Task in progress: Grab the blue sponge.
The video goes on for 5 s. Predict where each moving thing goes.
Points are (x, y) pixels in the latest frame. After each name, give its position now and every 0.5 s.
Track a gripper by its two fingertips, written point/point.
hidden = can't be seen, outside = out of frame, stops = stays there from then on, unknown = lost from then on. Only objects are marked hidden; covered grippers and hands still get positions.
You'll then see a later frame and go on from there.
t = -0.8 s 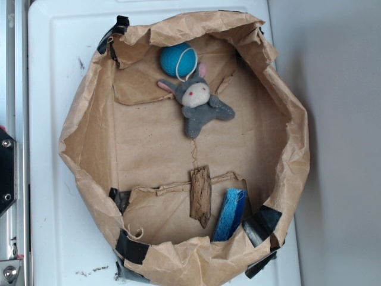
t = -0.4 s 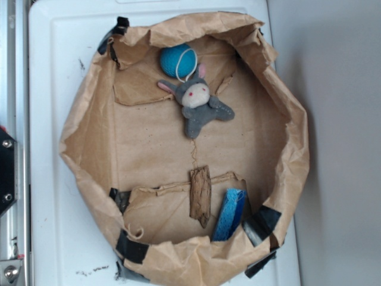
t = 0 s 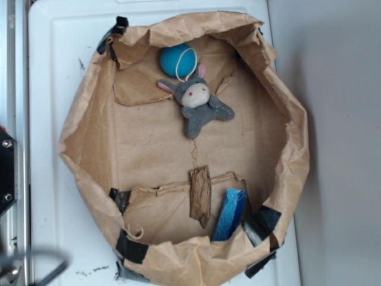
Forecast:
brown paper bag: (186, 149) (186, 149) (186, 149) (186, 149) (186, 149) (186, 149) (186, 149) (186, 149) (186, 150) (196, 157) (194, 157)
blue ball: (178, 60) (178, 60) (178, 60) (178, 60) (178, 60) (178, 60) (178, 60) (178, 60) (179, 61) (182, 68) (180, 69)
robot gripper: outside outside outside (164, 177)/(202, 192) (176, 188)/(212, 203) (202, 203)/(237, 217) (212, 206)/(246, 220) (217, 212)/(250, 227) (228, 219)/(258, 233) (261, 225)/(289, 238) (257, 215)/(288, 229)

